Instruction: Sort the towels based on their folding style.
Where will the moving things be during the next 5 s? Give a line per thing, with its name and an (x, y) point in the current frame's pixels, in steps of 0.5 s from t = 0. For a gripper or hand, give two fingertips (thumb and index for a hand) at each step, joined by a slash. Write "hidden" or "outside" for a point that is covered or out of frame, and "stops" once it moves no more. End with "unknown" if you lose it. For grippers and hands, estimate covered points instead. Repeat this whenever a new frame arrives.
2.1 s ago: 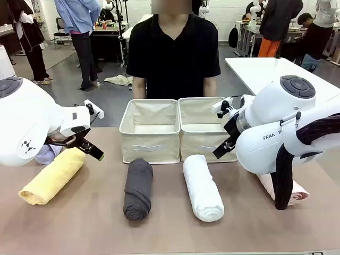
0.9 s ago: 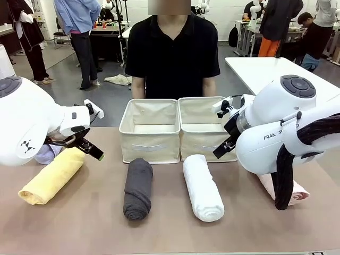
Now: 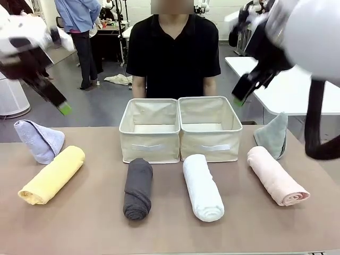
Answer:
hand on the right: outside outside outside outside outside outside outside outside (208, 102)/(215, 108) (242, 122)/(259, 130) (256, 173)/(289, 175)
robot's left gripper: (69, 110)/(53, 97) (62, 101)/(46, 88) (64, 103)/(53, 90) (2, 76)/(24, 73) outside outside outside stops
robot's right gripper: (264, 85)/(239, 102) (270, 74)/(244, 91) (269, 75)/(249, 86) (303, 56)/(324, 56) (333, 67)/outside outside outside outside stops

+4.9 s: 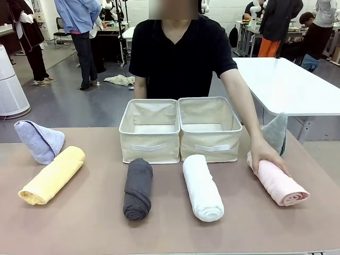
pink rolled towel: (277, 176) (278, 175) (250, 140) (222, 105) (203, 93) (203, 114) (203, 122) stops
light blue triangular folded towel: (41, 141) (41, 141) (41, 141) (41, 141) (41, 141) (41, 141) (41, 140) (38, 138) (36, 137) (23, 120) (3, 97)
hand on the right: (256, 173)/(289, 176) (259, 172)/(290, 173) (241, 135)/(258, 141) (223, 98)/(226, 109) (207, 85)/(201, 99) (199, 108)/(194, 121) (195, 114)/(192, 125) (192, 100)/(191, 108) (189, 86)/(189, 91) (187, 78)/(189, 81) (188, 77)/(190, 81)
robot's left gripper: outside outside (21, 112)/outside (28, 115)/(6, 119) (37, 121)/(15, 123) (39, 130)/(18, 130) (33, 134)/(27, 134) (30, 134)/(29, 134) (31, 134)/(27, 134) (7, 108)/(2, 108) outside

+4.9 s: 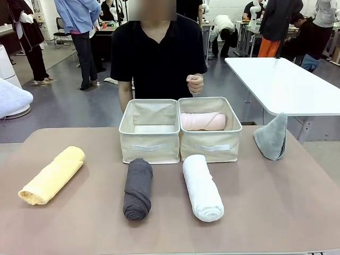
dark gray rolled towel: (138, 190) (138, 190) (138, 190) (138, 190) (136, 185) (160, 106) (197, 87) (205, 112) (206, 124) stops
light blue triangular folded towel: (3, 97) (3, 96) (7, 96) (29, 105) (7, 123) (0, 132) (6, 126) (60, 76) (89, 73) (105, 76) (120, 79)
hand on the right: (187, 78)/(189, 81) (194, 77)/(196, 80) (165, 91)/(167, 96) (134, 162)/(149, 181) (127, 170)/(149, 194) (164, 93)/(170, 116) (202, 75)/(191, 88) (202, 100)/(193, 114) (201, 118)/(193, 131) (201, 120)/(194, 132) (201, 122)/(195, 133)
robot's left gripper: outside outside outside (22, 82)/(22, 80) outside outside outside (42, 55)/(43, 53) (76, 53)/(77, 51) (80, 55)/(80, 53) (108, 57)/(109, 55)

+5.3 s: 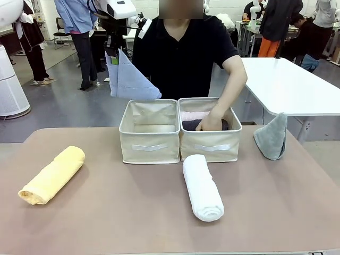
light blue triangular folded towel: (129, 81) (138, 89) (143, 95) (147, 103) (149, 112) (149, 120) (148, 123) stops
hand on the right: (201, 124)/(195, 134) (210, 126)/(207, 137) (209, 127)/(208, 138) (205, 126)/(202, 136) (211, 97)/(210, 103) outside outside outside outside outside outside
robot's left gripper: (117, 63)/(119, 60) (127, 71)/(128, 69) (132, 80)/(133, 78) (136, 87)/(137, 85) (138, 97)/(139, 95) (139, 105)/(140, 104) (138, 110)/(139, 108) (136, 113)/(142, 103) (137, 111)/(142, 103) (136, 109)/(143, 99) (113, 74)/(122, 65)

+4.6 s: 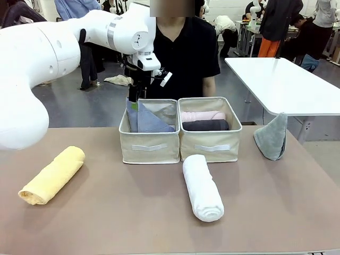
yellow rolled towel: (53, 176) (53, 176) (53, 176) (53, 176) (54, 176) (55, 173) (72, 103) (176, 70) (216, 92) (211, 112) (210, 127)
hand on the left: outside outside outside (106, 111)/(98, 118) (74, 153)/(55, 158) (71, 161)/(47, 163) (88, 92)/(73, 97) (166, 68)/(173, 79) (209, 88)/(221, 96) (205, 107)/(214, 117) (203, 121)/(210, 130)
robot's left gripper: (136, 108)/(142, 98) (100, 62)/(109, 53) (33, 63)/(39, 51) (21, 92)/(27, 79) (12, 81)/(25, 68) outside outside stops

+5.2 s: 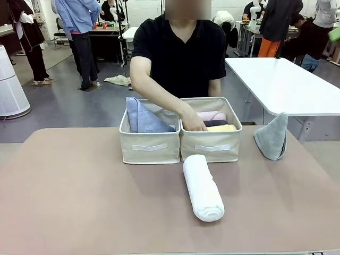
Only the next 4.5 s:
hand on the left: (202, 127)/(208, 135) (199, 132)/(205, 141) (199, 131)/(205, 140) (172, 107)/(176, 115) (145, 84)/(147, 89) (130, 79)/(131, 85) (128, 79)/(128, 85) (133, 79)/(132, 85) (148, 81)/(148, 87) (177, 94)/(177, 104)
robot's right gripper: outside/(339, 35) (321, 84)/(297, 80) (316, 98)/(291, 96) (316, 97)/(291, 95) (307, 106)/(279, 104) (302, 114)/(275, 114) (301, 119)/(275, 117) (297, 123)/(271, 120) (282, 129)/(278, 129) (284, 128)/(276, 127)

